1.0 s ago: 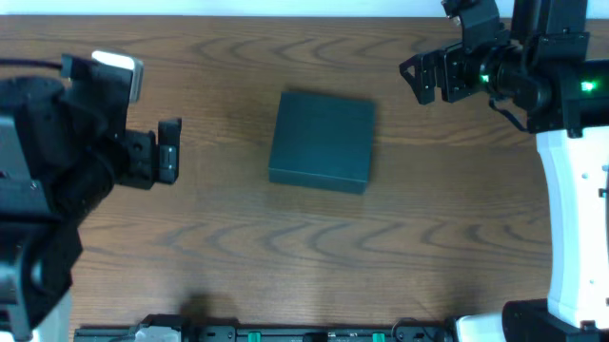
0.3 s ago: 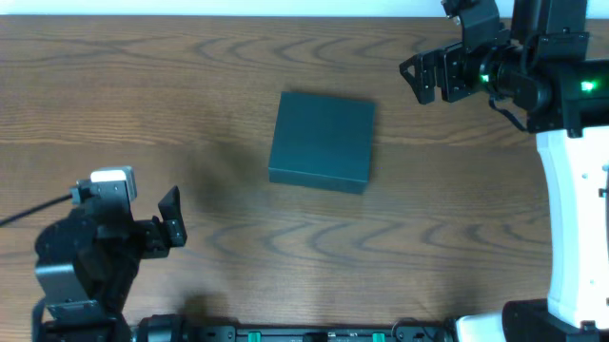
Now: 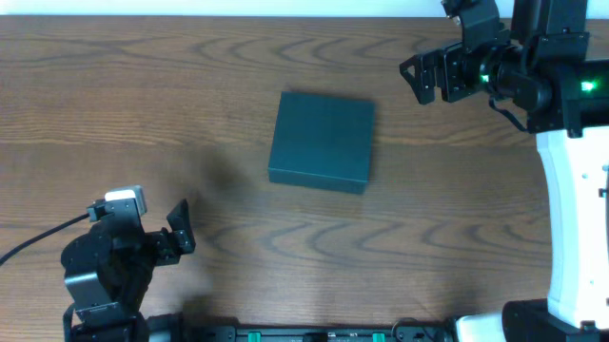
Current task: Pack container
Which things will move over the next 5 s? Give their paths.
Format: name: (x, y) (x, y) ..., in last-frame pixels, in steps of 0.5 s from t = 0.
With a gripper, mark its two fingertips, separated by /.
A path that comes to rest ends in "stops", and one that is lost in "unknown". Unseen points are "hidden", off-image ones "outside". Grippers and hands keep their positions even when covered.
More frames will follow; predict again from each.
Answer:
robot's left gripper: (131, 205)/(182, 201) (152, 201)/(197, 198) (148, 213)/(195, 209) (153, 215)/(197, 210) (147, 213)/(193, 207) stops
robot's right gripper: (402, 68)/(454, 48) (402, 68)/(454, 48) (402, 67)/(454, 48) (402, 67)/(454, 48) (402, 68)/(454, 48) (402, 67)/(454, 48) (404, 74)/(458, 51) (406, 192)/(458, 161) (393, 233)/(438, 207) stops

